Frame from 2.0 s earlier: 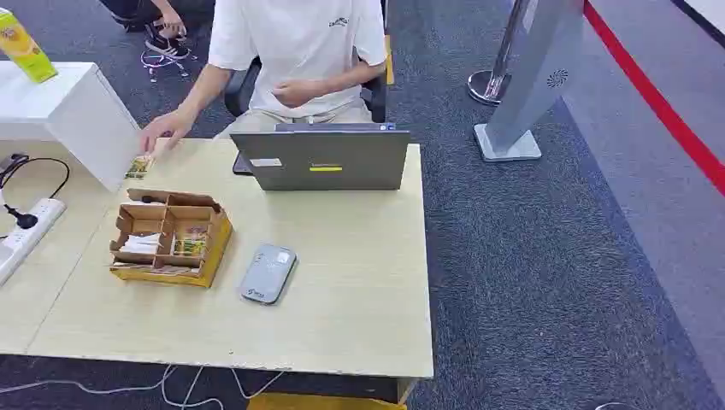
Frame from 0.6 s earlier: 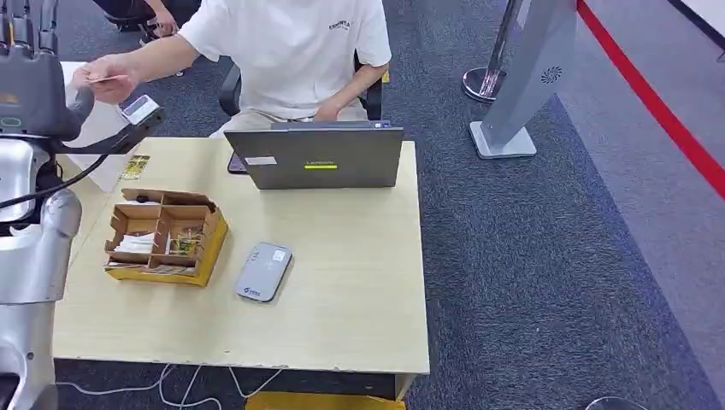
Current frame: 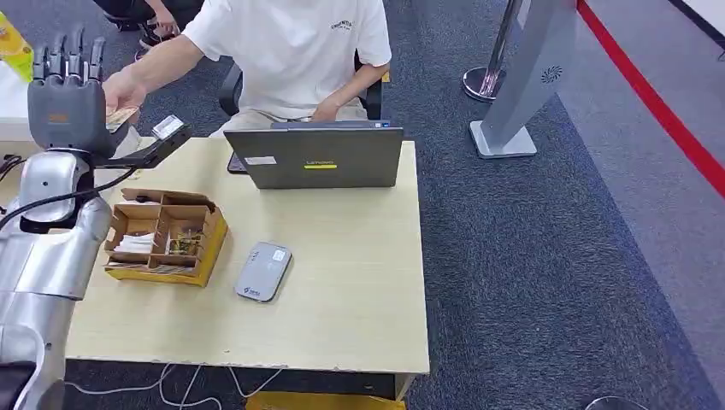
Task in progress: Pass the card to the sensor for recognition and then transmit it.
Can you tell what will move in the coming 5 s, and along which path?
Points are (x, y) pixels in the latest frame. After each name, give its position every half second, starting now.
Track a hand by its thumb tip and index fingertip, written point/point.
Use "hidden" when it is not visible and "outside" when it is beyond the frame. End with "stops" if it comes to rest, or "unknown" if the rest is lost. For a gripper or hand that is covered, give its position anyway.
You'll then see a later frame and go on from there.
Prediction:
yellow printed card: (117, 118) (122, 105) (153, 119) hidden hidden hidden hidden hidden hidden hidden hidden
grey robot hand: (125, 125)/(100, 41) (122, 109)/(117, 89) (155, 124)/(149, 108) (233, 207)/(230, 193) (265, 258)/(262, 246) (275, 282)/(271, 268) (269, 279)/(265, 267) (257, 273)/(254, 260) (259, 268)/(256, 254) (265, 264)/(262, 251) (218, 205)/(213, 193)
human hand on the left: (109, 111)/(113, 120) (119, 101)/(128, 111) (208, 126)/(213, 144) (228, 125)/(228, 145) (231, 123)/(229, 144) (228, 122)/(228, 144) (226, 125)/(227, 142) (202, 142)/(221, 150) (203, 152)/(227, 157) (204, 157)/(227, 164) (193, 156)/(225, 164)
human hand on the right: (314, 116)/(310, 126) (314, 116)/(310, 126) (314, 115)/(309, 125) (313, 114)/(308, 125) (310, 114)/(305, 125) (307, 114)/(301, 125) (305, 114)/(299, 125) (313, 114)/(308, 124) (318, 113)/(313, 123) (308, 114)/(305, 123) (296, 108)/(294, 121)

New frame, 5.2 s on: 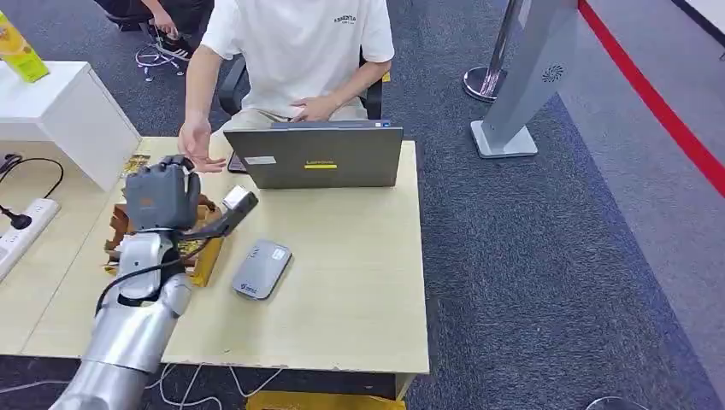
yellow printed card: hidden (92, 110) (102, 119) (159, 142) (194, 162) stops
grey robot hand: (194, 177)/(188, 164) (95, 117)/(87, 104) (103, 125)/(91, 99) (120, 139)/(86, 81) (165, 223)/(138, 155) (186, 294)/(174, 229) (159, 303)/(144, 237) (146, 291)/(128, 227) (151, 281)/(134, 219) (157, 287)/(140, 225) (160, 290)/(144, 229)
human hand on the left: (188, 154)/(224, 163) (92, 100)/(107, 125) (102, 113)/(110, 124) (156, 132)/(155, 138) (197, 132)/(197, 139) (215, 136)/(215, 146) (225, 143)/(221, 154) (227, 144)/(222, 154) (227, 144)/(222, 154) (224, 143)/(217, 152) (225, 136)/(214, 147)

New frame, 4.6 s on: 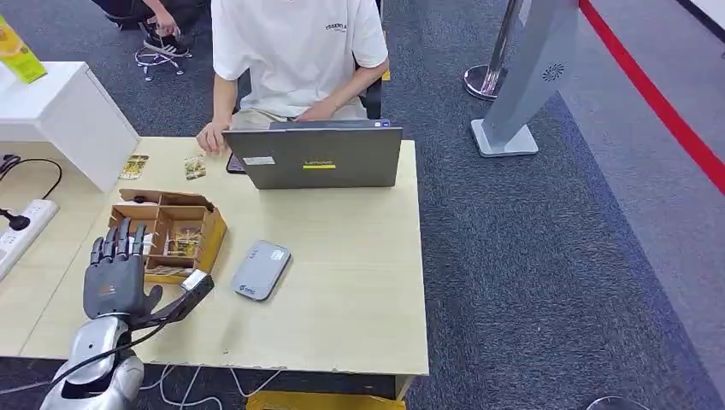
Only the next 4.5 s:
thin white card packet: (164, 268) (164, 268) (164, 268) (164, 268) (164, 268) (163, 265) (160, 239) (126, 172) (116, 147) (114, 137)
grey robot hand: (157, 288)/(142, 227) (161, 290)/(145, 230) (163, 291)/(148, 234) (164, 283)/(153, 246) (164, 275)/(159, 257) (162, 271)/(158, 258) (157, 247)/(153, 235) (129, 176)/(126, 165) (118, 152)/(114, 140) (113, 144)/(109, 133)
human hand on the left: (223, 143)/(215, 152) (226, 134)/(214, 146) (228, 127)/(213, 141) (228, 126)/(215, 140) (229, 125)/(216, 140) (230, 125)/(218, 139) (229, 125)/(217, 138) (218, 128)/(199, 143) (168, 136)/(151, 138) (120, 143)/(107, 131)

